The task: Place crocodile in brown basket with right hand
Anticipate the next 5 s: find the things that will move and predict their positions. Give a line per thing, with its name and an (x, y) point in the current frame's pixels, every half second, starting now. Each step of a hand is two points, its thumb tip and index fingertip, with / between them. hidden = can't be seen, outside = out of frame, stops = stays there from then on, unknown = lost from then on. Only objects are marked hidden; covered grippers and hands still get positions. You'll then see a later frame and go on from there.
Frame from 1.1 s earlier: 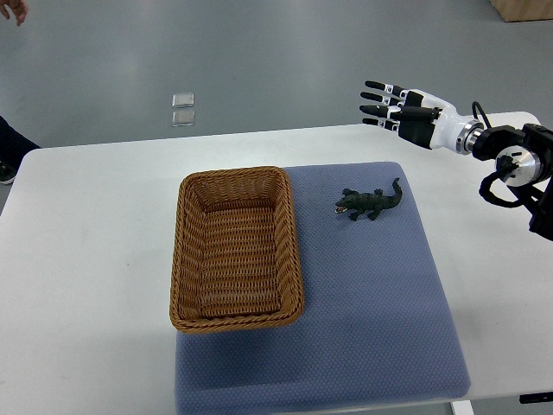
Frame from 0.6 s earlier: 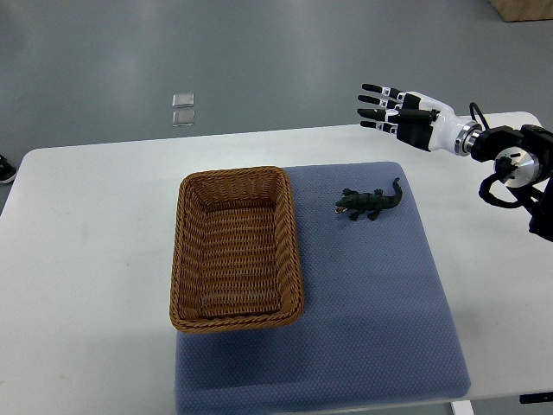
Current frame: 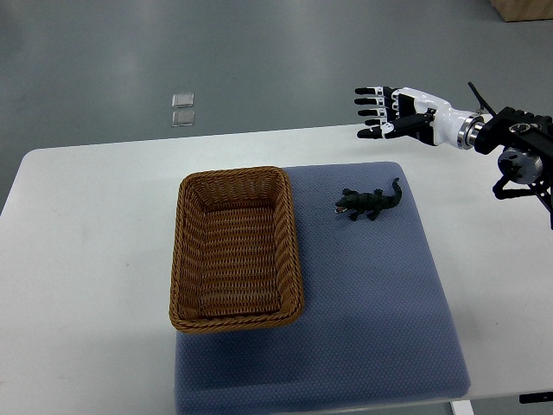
dark green toy crocodile: (370, 201) (370, 201) (370, 201) (370, 201) (370, 201) (368, 200) (363, 198) (358, 192) (351, 165) (302, 158) (229, 207)
white and black robot hand: (359, 135)/(355, 91) (370, 163)/(352, 120) (382, 190)/(348, 149) (379, 205)/(339, 164) (372, 209)/(330, 169) (370, 211)/(331, 177) (366, 210)/(335, 186) (364, 205)/(335, 184) (361, 178)/(331, 154) (315, 169)/(277, 147) (243, 217)/(198, 202)

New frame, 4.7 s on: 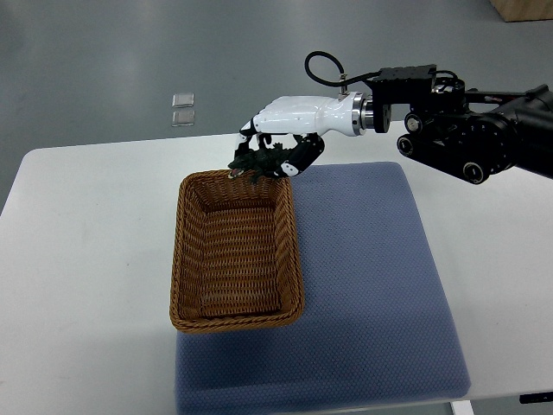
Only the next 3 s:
dark green toy crocodile: (267, 161) (203, 238) (221, 249) (226, 251) (230, 254) (235, 256) (235, 256)
white and black robot hand: (283, 172)/(239, 151) (217, 247)/(170, 236) (236, 256)/(192, 247) (247, 221)/(212, 196) (258, 186)/(232, 144) (269, 151)/(252, 93) (343, 138)/(320, 98)

